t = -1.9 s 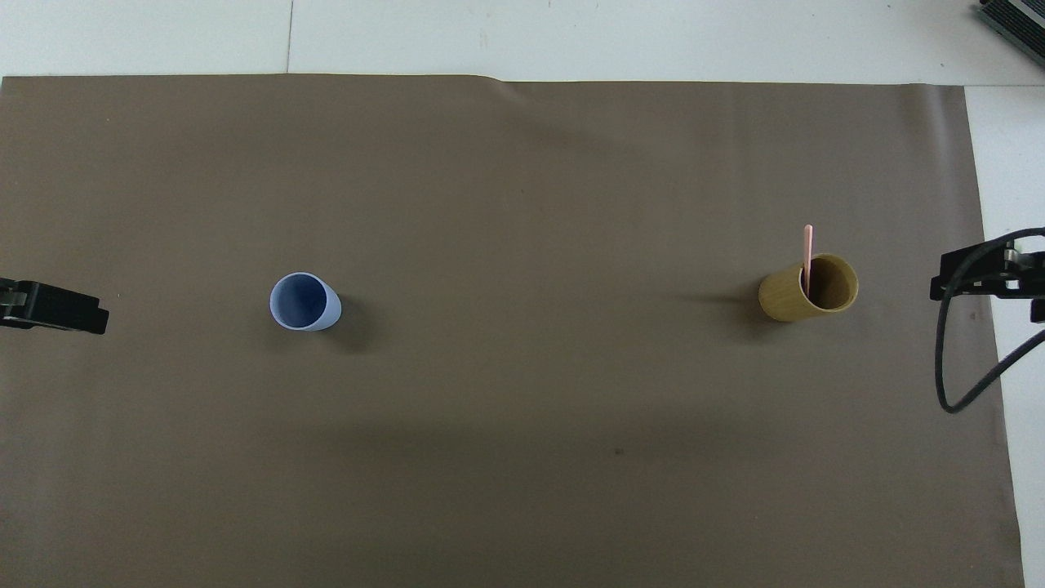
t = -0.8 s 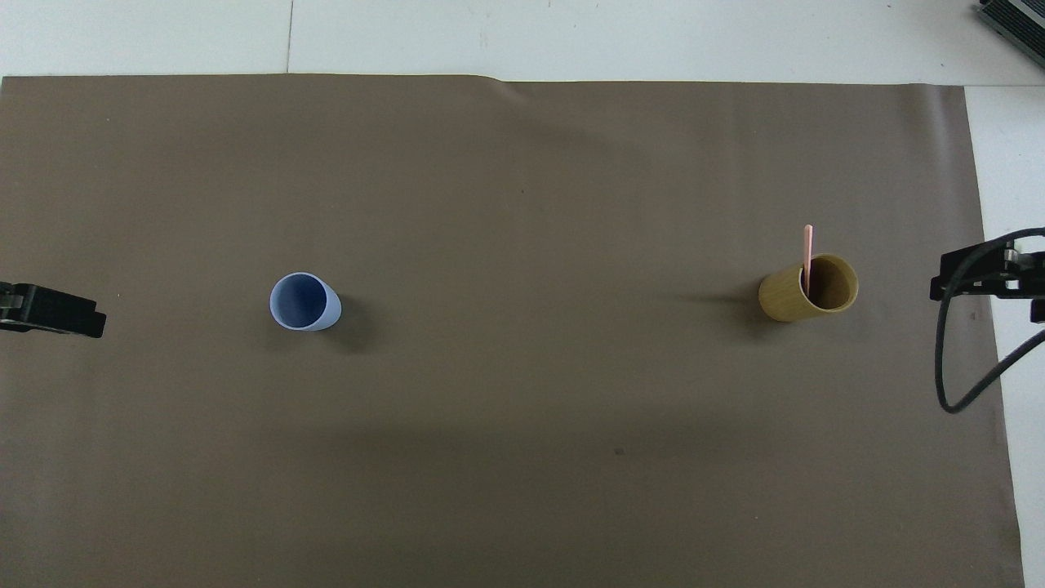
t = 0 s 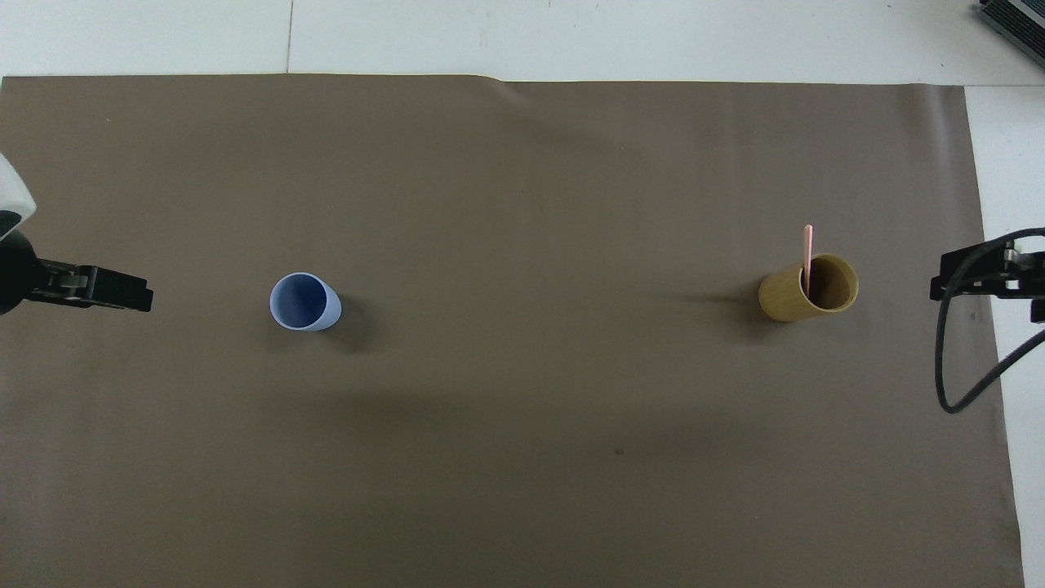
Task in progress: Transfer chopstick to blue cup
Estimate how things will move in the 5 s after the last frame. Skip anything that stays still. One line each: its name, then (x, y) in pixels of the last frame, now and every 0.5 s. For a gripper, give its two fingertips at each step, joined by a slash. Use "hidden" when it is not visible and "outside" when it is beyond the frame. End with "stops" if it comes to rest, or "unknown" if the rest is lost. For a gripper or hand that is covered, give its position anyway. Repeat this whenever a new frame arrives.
blue cup: (305, 302) (305, 302) (305, 302) (305, 302) (306, 302) (308, 297) (315, 275) (390, 270) (498, 282) (541, 299) (554, 316)
robot's left gripper: (142, 297)/(54, 291) (229, 292)/(153, 291) (278, 301)/(212, 300) (300, 297)/(238, 296) (300, 310)/(275, 309) (286, 295)/(283, 295) (280, 274)/(276, 274) (366, 275)/(362, 275) (482, 280)/(479, 280) (512, 295)/(509, 295) (528, 314)/(525, 314)
robot's right gripper: (1033, 309)/(938, 288) (1033, 309)/(938, 288) (1033, 309)/(938, 288) (1033, 309)/(938, 288) (1033, 309)/(938, 288) (1033, 309)/(938, 288) (1033, 309)/(938, 288) (1033, 309)/(938, 288) (1041, 310)/(946, 288) outside/(955, 284) (1036, 288)/(940, 275)

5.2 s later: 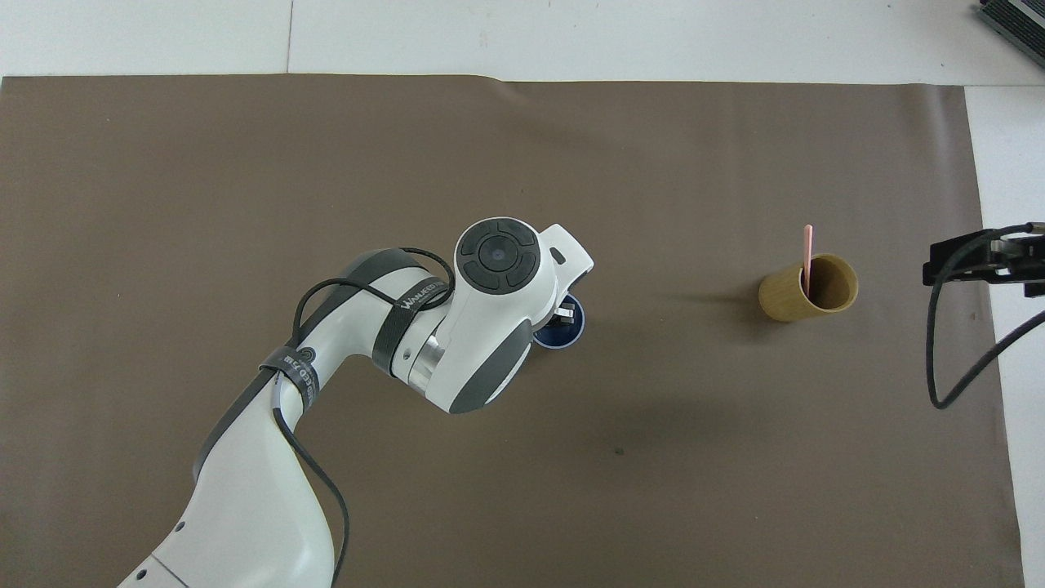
pink chopstick: (807, 269) (807, 269) (807, 269) (807, 269) hidden hidden hidden hidden (848, 251) (718, 267) (625, 294)
robot's left gripper: (530, 318)/(527, 318) (539, 312)/(515, 311) (500, 278)/(432, 283) (346, 267)/(270, 268) (200, 285)/(120, 278) (110, 313)/(12, 304) (91, 315)/outside (83, 310)/outside (86, 309)/outside (74, 308)/outside (74, 308)/outside
robot's right gripper: (1027, 284)/(931, 273) (1022, 272)/(927, 263) (1012, 265)/(918, 265) (884, 233)/(805, 241) (824, 216)/(768, 225) (825, 220)/(775, 233) (817, 221)/(809, 224) (893, 204)/(884, 206) (891, 198)/(882, 199) (745, 206)/(737, 208) (616, 271)/(607, 273)

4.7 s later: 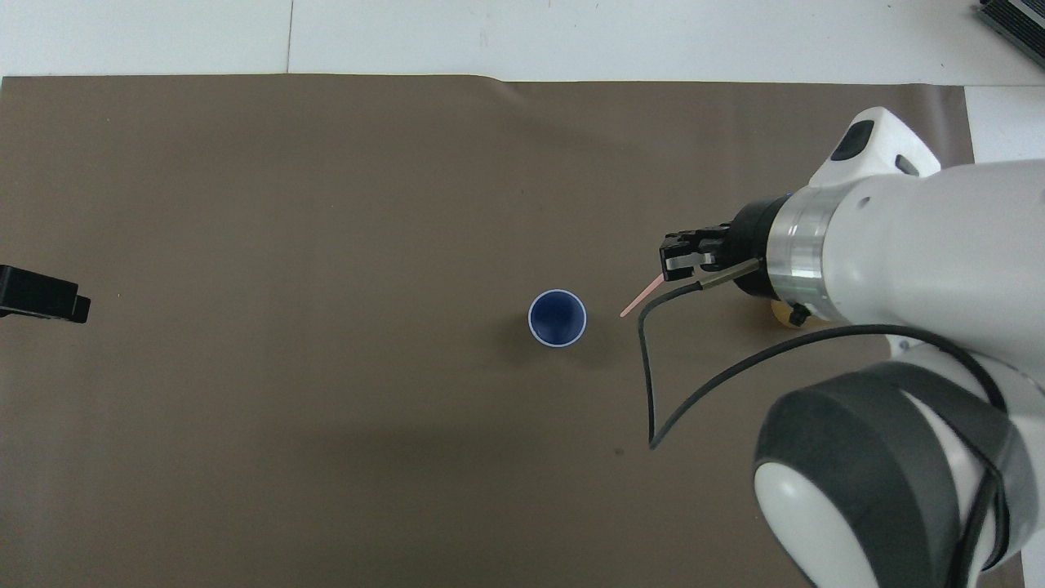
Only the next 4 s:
pink chopstick: (651, 286) (606, 301) (569, 312) (549, 306) (541, 292) stops
robot's right gripper: (682, 239)/(674, 242) (606, 277)/(598, 280) (578, 279)/(570, 282) (585, 279)/(562, 287) (678, 259)/(615, 269) (853, 260)/(774, 258) (947, 285)/(858, 278) (964, 291)/(876, 281) (962, 291)/(874, 281)

